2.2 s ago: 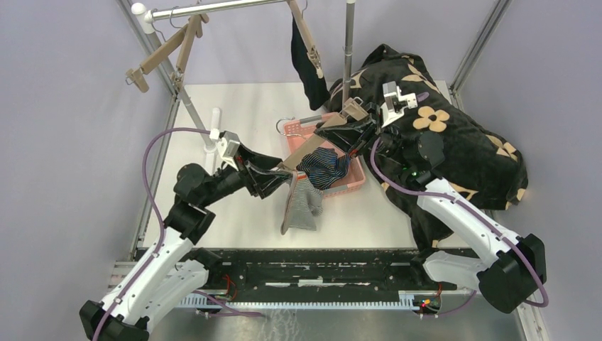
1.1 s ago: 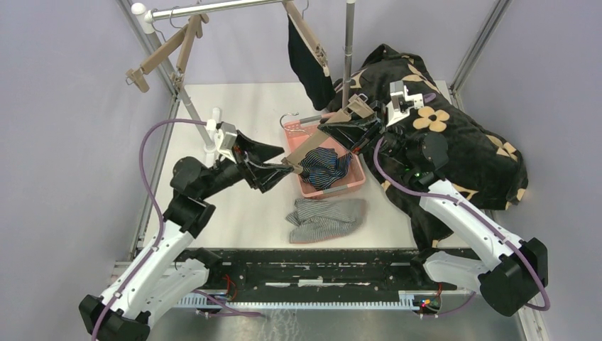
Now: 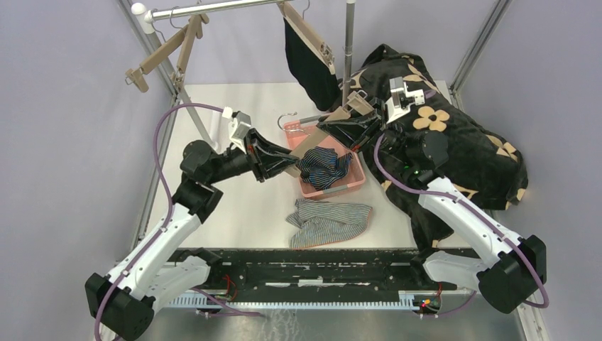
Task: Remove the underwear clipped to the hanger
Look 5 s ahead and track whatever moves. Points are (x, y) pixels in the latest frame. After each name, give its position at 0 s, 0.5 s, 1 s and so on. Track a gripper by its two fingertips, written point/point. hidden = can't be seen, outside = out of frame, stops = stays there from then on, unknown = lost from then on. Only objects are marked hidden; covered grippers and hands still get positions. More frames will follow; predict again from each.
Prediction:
grey striped underwear: (328, 222) (328, 222) (328, 222) (328, 222) (328, 222) (321, 224) (315, 226) (306, 226) (300, 191) (316, 149) (314, 141)
wooden clip hanger: (319, 133) (316, 128) (275, 98) (236, 69) (222, 56) (226, 55) (225, 50) (215, 40) (217, 33) (222, 30) (215, 33)
robot's left gripper: (298, 155)/(299, 158) (294, 159)/(294, 159) (233, 120)/(233, 120) (233, 105)/(233, 105) (221, 85)/(222, 85) (224, 86)/(224, 86) (222, 75)/(222, 75) (211, 68)/(211, 68) (215, 60)/(215, 60) (221, 56)/(222, 55) (208, 58)/(229, 55)
robot's right gripper: (320, 120)/(320, 118) (318, 125)/(320, 115) (315, 144)/(322, 134) (321, 183)/(331, 174) (316, 215)/(331, 202) (312, 235)/(326, 223) (310, 229)/(310, 229) (316, 229)/(316, 229) (312, 193)/(312, 193) (334, 142)/(334, 142) (327, 135)/(327, 135)

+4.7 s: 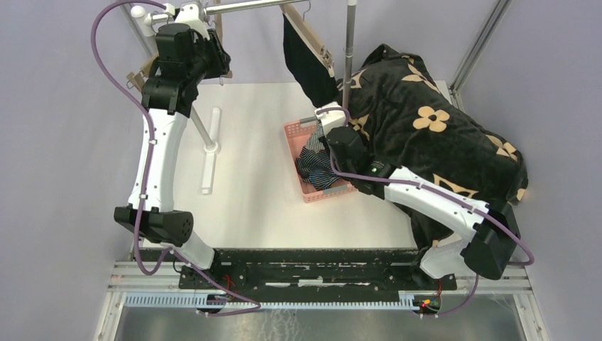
wooden clip hanger: (219, 30) (211, 36) (210, 37) (210, 39) (210, 40) (209, 41) (209, 41) (209, 41) (210, 41) (208, 44) (207, 47)
wooden clip hanger: (309, 35) (308, 34) (308, 33) (308, 33) (309, 32) (313, 31) (312, 30) (306, 29) (300, 28) (294, 31) (289, 37)
black underwear with beige waistband: (309, 60) (309, 60) (310, 60) (310, 59) (310, 58) (312, 56) (310, 52) (305, 47) (300, 42) (294, 44) (294, 48)
robot's left gripper: (217, 59)/(228, 57) (196, 58)/(222, 54) (176, 56)/(205, 54) (260, 30)/(287, 31) (280, 27)/(307, 25) (294, 31)/(319, 26) (297, 24)/(321, 17) (305, 30)/(311, 27) (302, 31)/(308, 30) (299, 38)/(306, 37) (293, 46)/(300, 45)
robot's right gripper: (334, 137)/(334, 137) (322, 132)/(322, 132) (313, 139)/(327, 131) (320, 134)/(336, 126) (324, 146)/(339, 138) (324, 148)/(339, 140) (321, 148)/(335, 140) (321, 148)/(335, 141) (319, 153)/(331, 147) stops

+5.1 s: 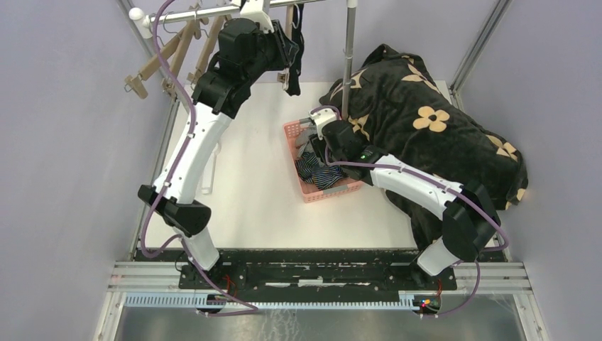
wooden clip hanger: (288, 38) (263, 70) (269, 122) (289, 166) (297, 179) (300, 181) (304, 172) (308, 164) (312, 161) (316, 159) (318, 153)
black underwear with beige waistband: (294, 49) (273, 78) (281, 128) (307, 177) (317, 191) (321, 193) (325, 186) (327, 183) (316, 200) (305, 217) (298, 215)
robot's left gripper: (291, 47)/(298, 47) (262, 91)/(270, 92) (263, 146)/(268, 149) (277, 192)/(278, 198) (287, 200)/(285, 206) (288, 202)/(286, 208) (294, 193)/(293, 199) (298, 187)/(297, 192) (302, 181)/(302, 182) (306, 171)/(306, 171) (312, 168)/(312, 168)
robot's right gripper: (318, 152)/(331, 145) (323, 134)/(339, 126) (334, 119)/(356, 105) (348, 155)/(353, 121) (348, 167)/(344, 131) (336, 147)/(334, 116) (335, 146)/(332, 115) (332, 131)/(332, 129) (334, 137)/(340, 112) (351, 124)/(368, 107) (369, 122)/(389, 114)

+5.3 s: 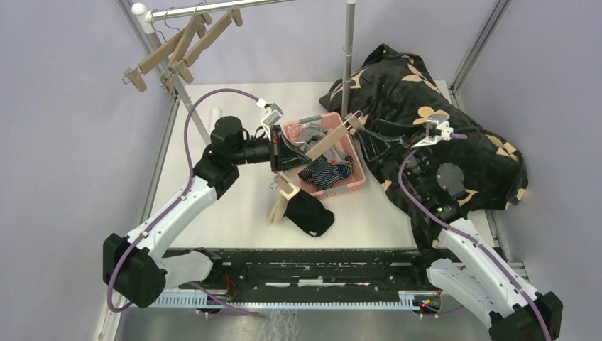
wooden clip hanger: (319, 150) (317, 144) (316, 134) (314, 127) (313, 127) (306, 125) (307, 127) (309, 129) (311, 131) (314, 134) (316, 134)
black underwear with beige waistband: (302, 211) (301, 206) (301, 200) (301, 195) (302, 194) (294, 193) (296, 197) (298, 198) (300, 197) stops
robot's left gripper: (311, 160)/(311, 160) (311, 154)/(311, 154) (312, 144)/(312, 144) (313, 138)/(313, 138) (311, 138)/(311, 138) (298, 136)/(298, 136) (302, 140)/(302, 140) (305, 142)/(305, 142) (305, 141)/(304, 144) (297, 151)/(301, 167) (298, 159)/(299, 162)
robot's right gripper: (358, 128)/(374, 119) (333, 140)/(341, 131) (320, 136)/(324, 130) (318, 130)/(323, 122) (318, 129)/(323, 121) (325, 132)/(330, 122) (313, 131)/(318, 118) (306, 120)/(308, 114) (306, 119)/(307, 118) (311, 121)/(312, 120) (314, 121)/(315, 120)

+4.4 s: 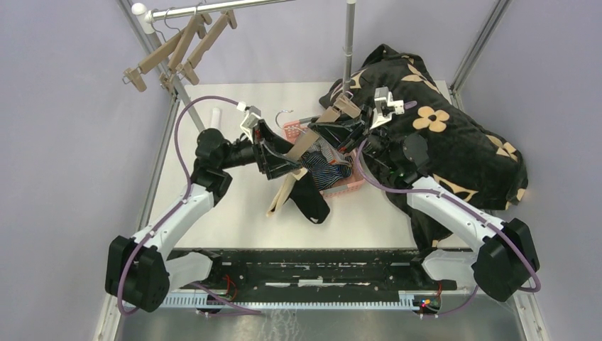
wooden clip hanger: (314, 134) (316, 135) (318, 133) (318, 131) (321, 129) (320, 131) (320, 133) (320, 133) (319, 127) (298, 91) (266, 69)
black underwear with beige waistband: (302, 196) (304, 195) (303, 215) stops
robot's left gripper: (298, 148)/(302, 163) (297, 155)/(300, 166) (298, 155)/(299, 166) (298, 154)/(299, 159) (301, 151)/(301, 156) (299, 150)/(299, 159) (300, 152)/(300, 158) (301, 149)/(302, 158) (306, 158)/(306, 158) (288, 122)/(288, 122) (257, 103)/(258, 103)
robot's right gripper: (311, 121)/(311, 120) (314, 121)/(315, 120) (314, 121)/(315, 119) (315, 120)/(315, 119) (317, 118)/(318, 116) (316, 120)/(316, 119) (315, 122)/(315, 120) (315, 122)/(315, 120) (314, 121)/(315, 119) (327, 126)/(338, 113) (297, 185)/(306, 172)

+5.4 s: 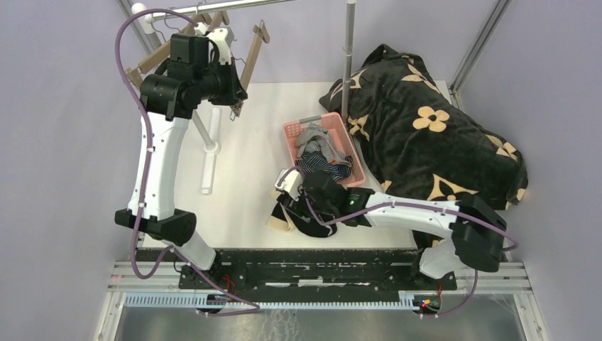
wooden clip hanger: (249, 68) (251, 64) (252, 52) (247, 40) (246, 32) (242, 26) (237, 24) (239, 24) (240, 29) (241, 37) (233, 41)
black underwear with beige waistband: (302, 214) (302, 214) (295, 218) (294, 216) (294, 206) (303, 187) (310, 142) (335, 120) (331, 129) (322, 141) (317, 154)
robot's left gripper: (245, 96)/(246, 96) (247, 92)/(247, 92) (248, 81)/(249, 81) (246, 63)/(246, 63) (249, 54)/(250, 54) (246, 46)/(246, 46) (239, 43)/(239, 43) (242, 44)/(242, 44) (239, 51)/(253, 48) (223, 66)/(242, 63) (224, 91)/(242, 89)
robot's right gripper: (293, 208)/(301, 193) (282, 221)/(288, 204) (272, 223)/(272, 223) (278, 220)/(278, 220) (286, 190)/(286, 190) (297, 158)/(297, 158) (313, 112)/(313, 112) (339, 86)/(339, 86) (326, 97)/(326, 97) (316, 102)/(316, 102) (301, 126)/(313, 118)

